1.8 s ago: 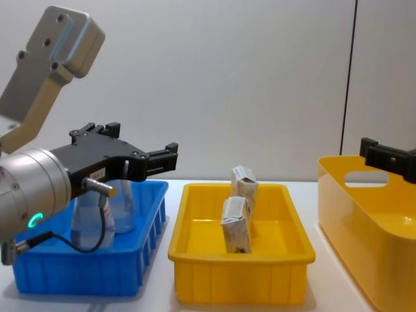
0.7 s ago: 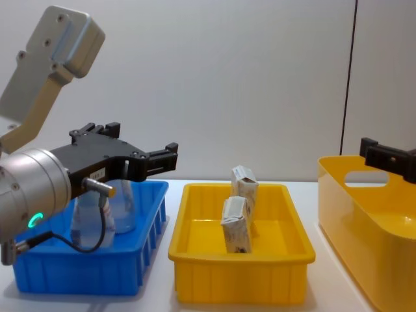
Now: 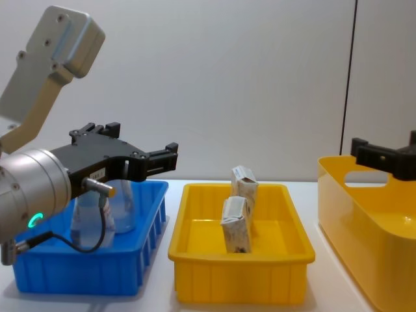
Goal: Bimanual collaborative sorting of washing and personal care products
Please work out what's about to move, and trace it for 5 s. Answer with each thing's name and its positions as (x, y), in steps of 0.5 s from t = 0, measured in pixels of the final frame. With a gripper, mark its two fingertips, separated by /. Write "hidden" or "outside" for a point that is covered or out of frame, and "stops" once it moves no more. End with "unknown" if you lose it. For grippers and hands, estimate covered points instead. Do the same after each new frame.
small white patterned carton: (237, 232) (237, 232) (237, 232) (237, 232) (237, 232) (237, 232) (238, 232) (249, 217) (270, 180) (292, 143) (364, 121)
right gripper: (355, 149)/(414, 140) (319, 157)/(376, 150) (283, 165)/(338, 159) (246, 174)/(300, 169) (223, 185)/(279, 179) (209, 203)/(267, 195) (210, 221)/(255, 213) (228, 212)/(255, 207) (252, 174)/(277, 169) (275, 136)/(300, 130) (353, 115)/(368, 111)

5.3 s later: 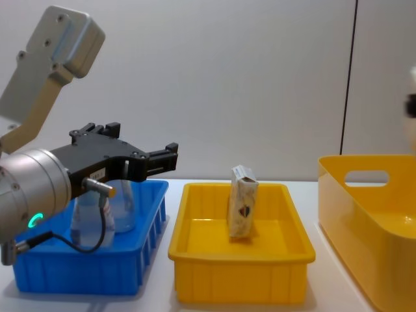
blue and white cleanser tube: (92, 208) (92, 208) (92, 208) (92, 208) (92, 208) (91, 208) (89, 207) (88, 204) (90, 186) (106, 153) (143, 117)
left gripper: (115, 131)/(174, 155) (108, 131)/(168, 153) (91, 144)/(153, 162) (75, 158)/(138, 170) (63, 171)/(124, 178) (69, 181)/(118, 186) (76, 190)/(112, 194) (79, 192)/(107, 195) (83, 167)/(109, 171) (100, 130)/(124, 134) (136, 95)/(158, 98)

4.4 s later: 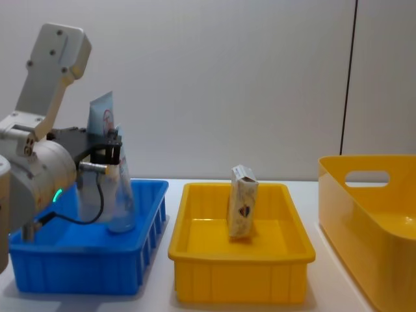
blue and white cleanser tube: (99, 161) (136, 125) (172, 89) (210, 59) (236, 51) (252, 47) (255, 47) (257, 47) (267, 50) (278, 52) (312, 98)
left gripper: (93, 137)/(117, 141) (128, 102)/(151, 105) (164, 67)/(186, 70) (201, 35)/(223, 37) (229, 22)/(250, 23) (245, 16)/(267, 16) (248, 15)/(270, 16) (250, 15)/(272, 16) (243, 12)/(281, 17) (236, 10)/(290, 18) (234, 9)/(292, 18)
right gripper: outside outside (415, 120)/(415, 103) (386, 120)/(411, 100) (339, 116)/(383, 93) (300, 111)/(350, 84) (274, 103)/(320, 73) (254, 93)/(296, 66) (265, 84)/(296, 66) (275, 76)/(297, 66) outside

